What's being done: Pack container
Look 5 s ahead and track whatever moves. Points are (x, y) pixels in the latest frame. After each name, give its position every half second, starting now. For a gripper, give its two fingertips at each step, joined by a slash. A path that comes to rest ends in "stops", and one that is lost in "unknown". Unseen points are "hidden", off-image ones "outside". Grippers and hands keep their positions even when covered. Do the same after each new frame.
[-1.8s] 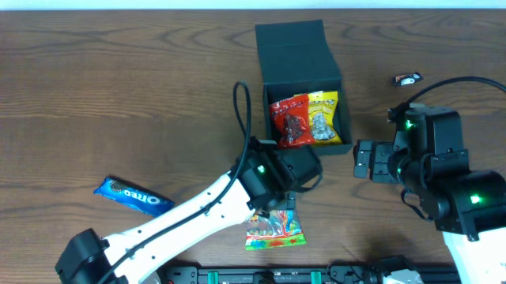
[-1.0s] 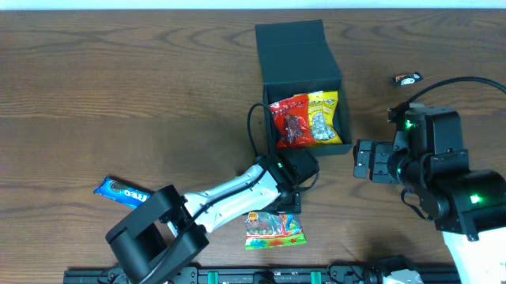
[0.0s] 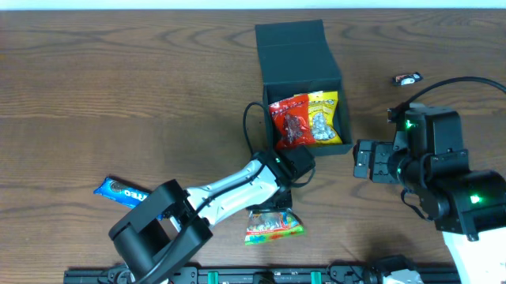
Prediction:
Haribo gummy bag: (272, 215) (270, 211) (275, 202) (276, 157) (285, 119) (319, 113) (333, 123) (331, 122) (329, 120) (328, 118) (325, 117)
robot's left gripper: (262, 207)/(272, 206) (265, 205)/(266, 205) (270, 195)/(271, 195) (279, 164)/(280, 164) (277, 113)/(278, 113) (321, 108)/(322, 108) (331, 122)/(332, 122) (328, 118)/(328, 118) (325, 113)/(326, 113) (318, 110)/(318, 110) (323, 114)/(324, 114)

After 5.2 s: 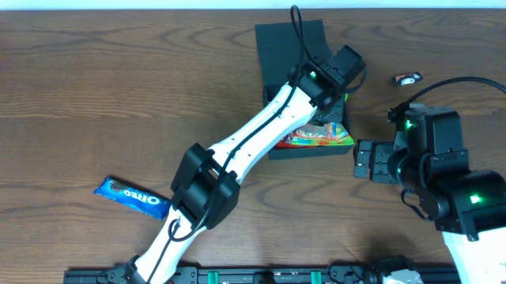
robot's left gripper: (320, 113)/(320, 113) (321, 118)/(322, 118) (314, 113)/(329, 114) (309, 95)/(346, 95) (323, 92)/(360, 91) (317, 96)/(353, 96) (296, 93)/(331, 92) (302, 101)/(338, 105) (302, 95)/(338, 100) (298, 100)/(332, 105) (285, 94)/(319, 97)

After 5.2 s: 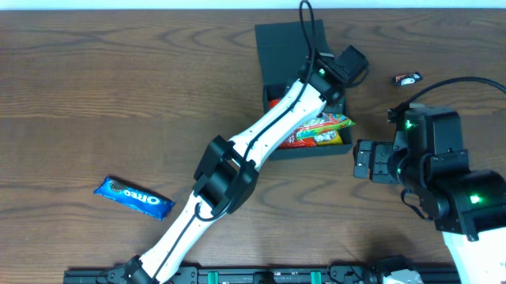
robot's left gripper: (292, 95)/(326, 100) (300, 104)/(334, 112) (301, 105)/(335, 114) (268, 97)/(308, 102) (220, 81)/(267, 77) (136, 145)/(181, 128) (122, 215)/(155, 182) (131, 214)/(153, 178) (129, 210)/(151, 180) (131, 217)/(153, 187) (130, 217)/(150, 191)

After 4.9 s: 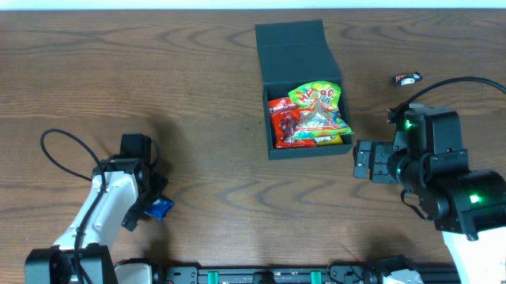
blue Oreo pack: (134, 197) (134, 198) (134, 197) (135, 180) (185, 149) (250, 125) (276, 118) (283, 116) stops
robot's left gripper: (129, 219)/(152, 190) (134, 210)/(146, 196) (137, 207)/(143, 199) (136, 197)/(140, 192) (180, 147)/(186, 145) (247, 134)/(252, 134) (281, 119)/(286, 119) (277, 117)/(282, 117) stops

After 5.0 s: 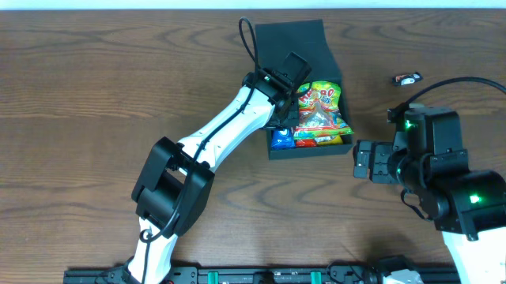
robot's left gripper: (277, 121)/(282, 121) (273, 121)/(286, 120) (267, 114)/(302, 112) (274, 92)/(311, 89) (273, 96)/(308, 93) (275, 95)/(310, 93) (274, 97)/(311, 98) (221, 92)/(265, 101) (170, 112)/(220, 119) (143, 148)/(191, 151) (144, 147)/(193, 149)
robot's right gripper: (355, 150)/(403, 152) (355, 150)/(403, 152) (355, 150)/(403, 152) (355, 150)/(403, 152) (355, 150)/(403, 152) (355, 150)/(403, 152) (355, 150)/(403, 152) (355, 150)/(403, 152) (382, 136)/(431, 145) (402, 104)/(433, 131) (408, 64)/(422, 99)

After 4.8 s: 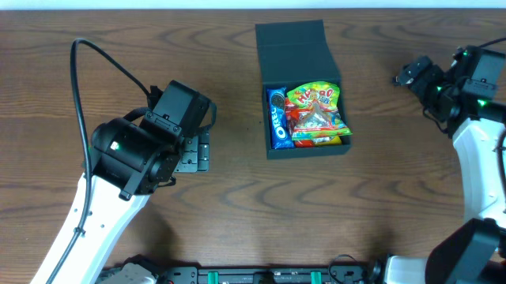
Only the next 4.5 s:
robot's right gripper: (403, 68)/(428, 95) (430, 40)/(435, 81) (404, 60)/(410, 95) (401, 71)/(407, 104) (413, 79)/(418, 112) (412, 73)/(419, 107) (409, 71)/(415, 104) (406, 77)/(412, 106) (407, 76)/(412, 105) (408, 71)/(412, 99)

